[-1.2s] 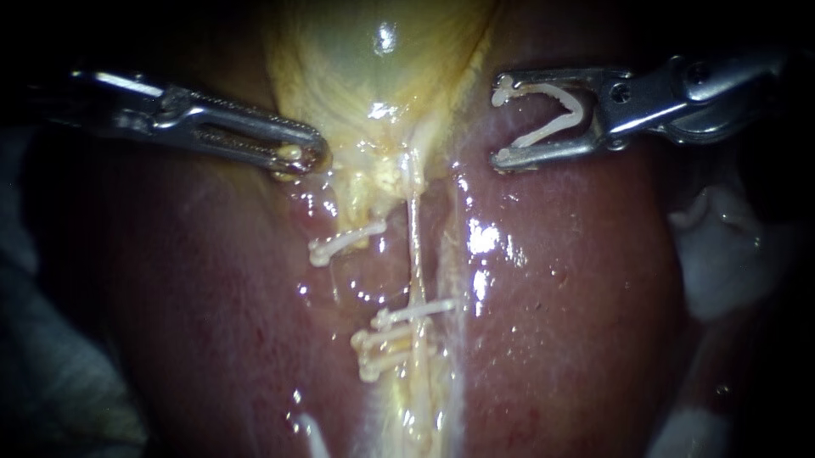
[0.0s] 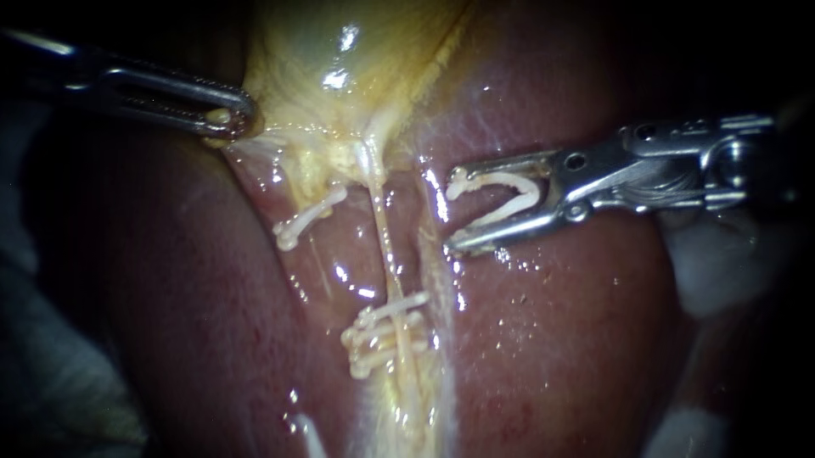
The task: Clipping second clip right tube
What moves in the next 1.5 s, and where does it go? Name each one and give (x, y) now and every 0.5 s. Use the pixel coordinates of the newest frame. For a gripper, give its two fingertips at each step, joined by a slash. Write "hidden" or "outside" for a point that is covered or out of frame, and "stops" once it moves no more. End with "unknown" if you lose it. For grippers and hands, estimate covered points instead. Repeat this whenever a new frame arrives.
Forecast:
white surgical clip: (495, 204) (445, 262) (410, 285) (393, 286)
right gripper: (451, 176)/(447, 247) (408, 241)/(400, 297) (373, 273)/(366, 318) (353, 275)/(349, 318)

